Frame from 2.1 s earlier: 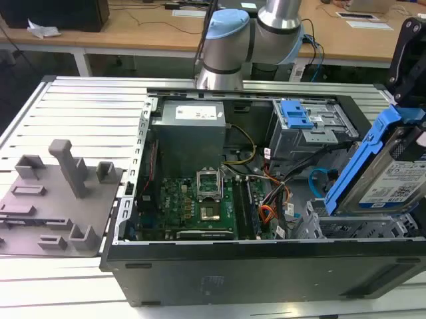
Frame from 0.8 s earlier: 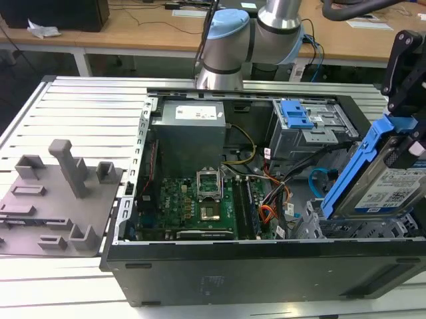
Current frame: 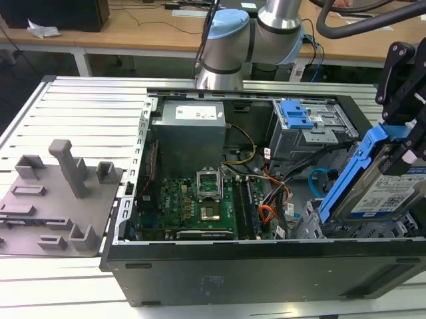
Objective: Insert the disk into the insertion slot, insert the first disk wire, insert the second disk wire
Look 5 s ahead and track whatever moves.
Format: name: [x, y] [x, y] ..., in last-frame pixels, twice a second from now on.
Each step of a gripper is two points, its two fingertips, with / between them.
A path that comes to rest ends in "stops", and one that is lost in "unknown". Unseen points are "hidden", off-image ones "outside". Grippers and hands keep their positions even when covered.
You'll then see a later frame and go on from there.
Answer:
hard disk in blue caddy: [387, 176] [385, 174] [383, 172] [381, 169] [379, 167] [377, 167] [375, 170] [373, 172] stops
gripper: [379, 148]/[391, 167] [376, 152]/[389, 170] [374, 155]/[386, 173] [375, 153]/[387, 171] [373, 140]/[385, 157] [368, 141]/[379, 157] [366, 142]/[377, 158] [363, 146]/[374, 162] [360, 151]/[370, 167] stops

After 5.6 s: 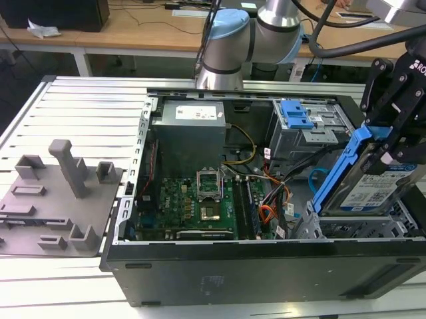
hard disk in blue caddy: [374, 175] [370, 179] [367, 184] [363, 189] [356, 199] [348, 212] [339, 224] [336, 229] stops
gripper: [362, 151]/[373, 167] [359, 154]/[369, 170] [355, 160]/[365, 176] [352, 164]/[361, 180] [349, 168]/[358, 184] [348, 166]/[360, 186] [349, 168]/[358, 184] [353, 176]/[354, 177] [353, 176]/[353, 176] [361, 175]/[361, 175] [363, 177]/[363, 177]

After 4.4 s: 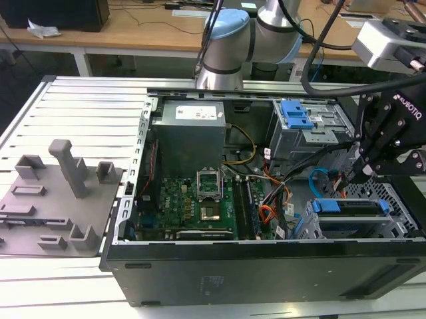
gripper: [358, 175]/[358, 176] [363, 175]/[364, 175] [361, 181]/[361, 182] [361, 186]/[361, 186] [366, 186]/[366, 187] [365, 188]/[366, 188] [365, 188]/[365, 189] [365, 188]/[365, 189] [365, 188]/[366, 189] [364, 187]/[367, 191] [361, 181]/[370, 196]

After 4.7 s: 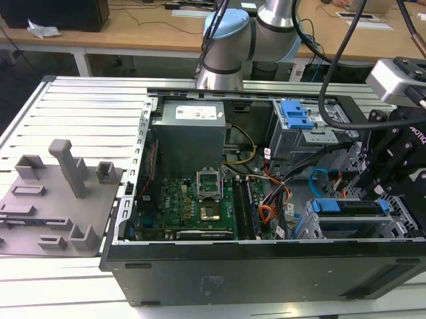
multicolored power cable with black connector: [343, 181] [343, 181] [343, 181] [343, 181] [343, 181] [343, 181] [343, 182] [343, 183] [345, 187] [347, 189] [348, 191]
gripper: [363, 185]/[368, 193] [361, 180]/[369, 195] [352, 165]/[360, 179] [348, 163]/[355, 176] [347, 167]/[353, 176] [349, 170]/[351, 173] [350, 170]/[352, 173] [352, 173]/[353, 176] [355, 178]/[357, 182] [357, 182]/[359, 186] [360, 187]/[362, 190]

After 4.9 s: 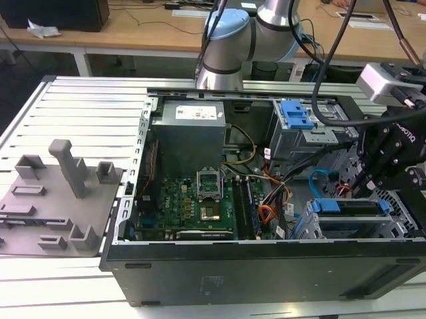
gripper: [359, 186]/[362, 190] [361, 187]/[363, 191] [361, 188]/[363, 192] [361, 190]/[363, 193] [364, 191]/[366, 194] [365, 192]/[367, 196] [366, 193]/[368, 197] [365, 196]/[367, 199] [365, 195]/[367, 200] [367, 190]/[371, 198] [374, 181]/[379, 188]

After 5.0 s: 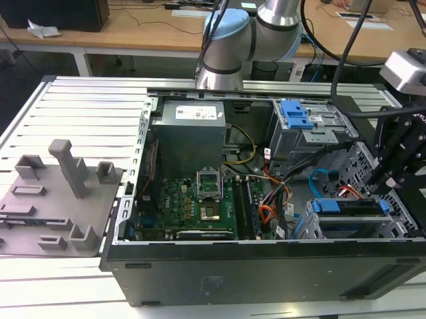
gripper: [374, 181]/[379, 188] [375, 180]/[380, 188] [377, 184]/[377, 184] [375, 184]/[375, 184] [363, 185]/[363, 185] [354, 185]/[355, 185] [353, 185]/[353, 185] [353, 185]/[353, 185] [353, 185]/[353, 185] [350, 180]/[356, 191] [350, 178]/[358, 192]

